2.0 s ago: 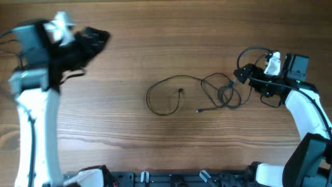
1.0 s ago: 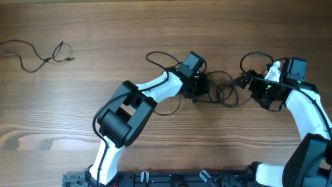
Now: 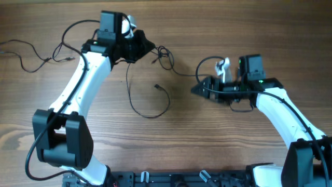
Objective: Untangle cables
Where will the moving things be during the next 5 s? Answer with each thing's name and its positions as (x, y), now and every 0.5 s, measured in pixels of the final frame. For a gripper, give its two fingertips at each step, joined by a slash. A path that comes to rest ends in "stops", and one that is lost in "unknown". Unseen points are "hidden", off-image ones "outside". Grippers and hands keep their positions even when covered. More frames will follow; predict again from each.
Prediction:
thin black cable: (147, 85) (149, 86) (151, 86) (154, 85) (172, 79) (190, 74) (202, 75) (184, 91) (184, 91) (169, 81) (167, 84)
thick black cable: (194, 73) (202, 79) (206, 82) (210, 81) (227, 78) (242, 76) (245, 78) (241, 79) (241, 79) (220, 70) (202, 78)
robot's left gripper: (155, 47)/(155, 47) (167, 48)/(167, 48) (170, 50)/(170, 50) (172, 51)/(172, 51) (178, 54)/(178, 54) (135, 52)/(135, 52) (153, 55)/(162, 52) (192, 57)/(204, 73) (201, 59)/(204, 63) (175, 42)/(175, 42) (175, 43)/(175, 43)
robot's right gripper: (191, 90)/(204, 96) (182, 69)/(190, 62) (194, 64)/(202, 61) (190, 67)/(198, 64) (192, 63)/(196, 62) (264, 47)/(264, 47) (225, 51)/(225, 51) (223, 55)/(223, 55) (222, 57)/(222, 56) (228, 60)/(228, 61) (210, 70)/(223, 69)

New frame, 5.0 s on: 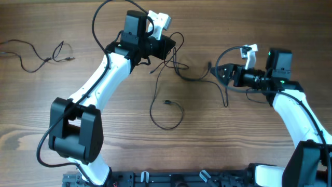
thin black cable: (167, 84) (166, 85) (166, 85) (169, 83) (129, 43) (55, 53) (35, 78) (27, 93) (27, 88) (30, 82) (31, 81)
thick black cable: (202, 78) (203, 79) (204, 79) (209, 79) (248, 65) (246, 72) (240, 75) (238, 77) stops
robot's left gripper: (175, 43)/(175, 43) (175, 45)/(175, 45) (175, 45)/(175, 45) (163, 46)/(163, 46) (79, 34)/(79, 34) (12, 29)/(12, 29) outside outside outside (10, 115)/(13, 90) (27, 75)/(24, 65)
robot's right gripper: (210, 70)/(223, 69) (173, 74)/(192, 62) (168, 74)/(179, 67) (181, 60)/(182, 60) (288, 52)/(288, 52) (270, 65)/(270, 66) (256, 73)/(256, 74) (254, 77)/(255, 78) (254, 78)/(254, 78) (247, 78)/(247, 78) (250, 78)/(251, 78)

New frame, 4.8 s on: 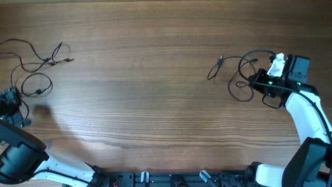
thin black cable: (31, 81) (31, 80) (31, 80) (31, 80) (31, 81) (31, 83) (31, 85) (30, 92) (25, 106) (23, 110) (23, 110)
thick black cable: (237, 78) (237, 78) (237, 78) (237, 79) (237, 79) (237, 79) (237, 79) (237, 79) (237, 79) (234, 77) (231, 73)
robot's left gripper: (31, 121)/(23, 97) (36, 41)/(36, 41) (19, 56)/(19, 56) (23, 67)/(23, 67) (24, 58)/(24, 58) (33, 66)/(33, 66) (32, 65)/(32, 65) (46, 80)/(46, 80) (71, 73)/(71, 73) (86, 62)/(88, 60) (167, 49)/(189, 51)
robot's right gripper: (249, 78)/(249, 78) (251, 79)/(251, 79) (250, 81)/(250, 81) (250, 82)/(250, 82) (249, 84)/(249, 84) (249, 84)/(249, 84) (249, 84)/(249, 84) (249, 84)/(249, 84) (249, 82)/(249, 82) (246, 78)/(246, 78) (237, 70)/(237, 71)

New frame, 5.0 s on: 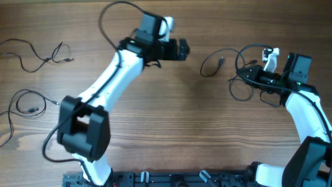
thick black cable: (231, 73) (205, 77) (149, 90) (149, 88) (149, 88) (155, 85) (172, 85) (184, 87) (170, 85) (127, 71) (99, 61)
robot's left gripper: (167, 49)/(189, 51) (148, 42)/(166, 36) (124, 44)/(135, 29) (128, 68)/(150, 59) (102, 94)/(120, 74) (130, 68)/(130, 68) (172, 83)/(173, 83) (203, 90)/(210, 94) (209, 98)/(216, 103) (148, 59)/(148, 59) (106, 43)/(106, 43)
robot's right gripper: (237, 70)/(237, 71) (177, 74)/(177, 74) (171, 66)/(186, 64) (231, 75)/(248, 87) (233, 77)/(251, 87) (231, 77)/(249, 87) (225, 76)/(238, 87) (247, 83)/(259, 99) (246, 84)/(259, 100) (247, 86)/(260, 101) (244, 84)/(257, 100)

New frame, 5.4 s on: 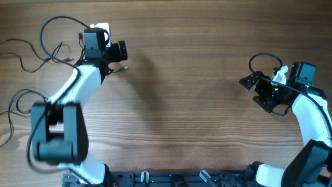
thick black cable: (93, 59) (84, 63) (77, 65) stops
robot's left gripper: (100, 48)/(124, 47) (110, 81)/(121, 60) (123, 33)/(126, 22) (64, 104)/(98, 102) (65, 159)/(100, 155) (49, 151)/(87, 146) (63, 111)/(88, 102) (76, 102)/(94, 93) (80, 105)/(97, 95) stops
robot's right gripper: (240, 81)/(253, 97) (240, 84)/(254, 98) (239, 86)/(255, 98) (244, 74)/(260, 86) (245, 72)/(261, 83) (245, 72)/(261, 83) (245, 72)/(261, 83) (245, 72)/(261, 83) (255, 62)/(274, 71) (259, 73)/(287, 71) (247, 94)/(280, 86)

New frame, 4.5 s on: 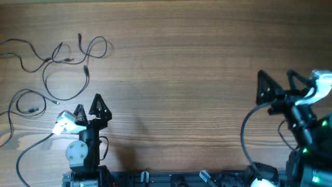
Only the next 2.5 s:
robot's right gripper: (259, 73)/(287, 71) (247, 94)/(280, 86) (234, 98)/(262, 92) stops

